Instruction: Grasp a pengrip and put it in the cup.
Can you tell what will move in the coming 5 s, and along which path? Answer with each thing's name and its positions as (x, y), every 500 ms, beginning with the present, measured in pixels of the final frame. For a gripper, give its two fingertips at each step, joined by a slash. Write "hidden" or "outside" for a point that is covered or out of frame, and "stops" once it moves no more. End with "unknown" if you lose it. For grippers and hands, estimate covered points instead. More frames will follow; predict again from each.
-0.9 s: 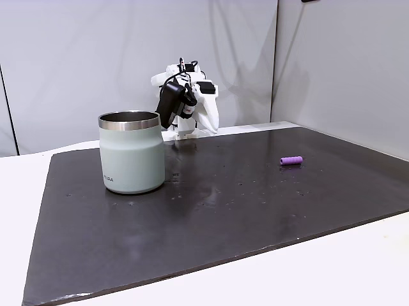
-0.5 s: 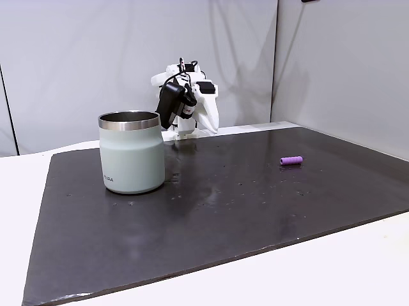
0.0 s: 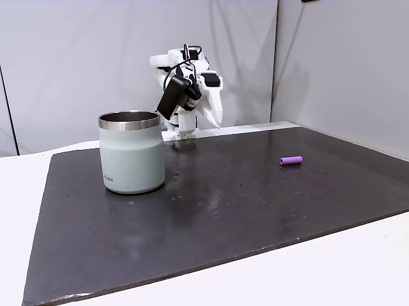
purple pen grip: (291, 161) (291, 161) (291, 161) (291, 161) (291, 161) (291, 161) (291, 161) (291, 161) (291, 161) (286, 150) (274, 134)
white robot gripper: (220, 126)/(218, 128) (242, 137)/(240, 138) (264, 147)/(261, 148) (275, 145)/(273, 146) (284, 141)/(282, 142) (286, 147)/(282, 145) (288, 153)/(281, 149) (290, 159)/(283, 154) (293, 166)/(287, 162) (287, 155)/(283, 151) (274, 137)/(272, 134)

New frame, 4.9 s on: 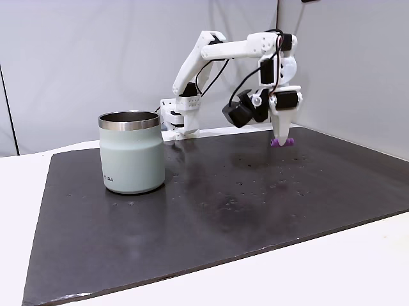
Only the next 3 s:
purple pen grip: (282, 142) (243, 100) (178, 94) (147, 92) (135, 91) (128, 91) hidden
white robot gripper: (282, 145)/(280, 142) (241, 103)/(240, 99) (176, 96)/(176, 93) (144, 95)/(146, 92) (132, 93)/(134, 91) (125, 91)/(128, 91) (120, 84)/(127, 96)

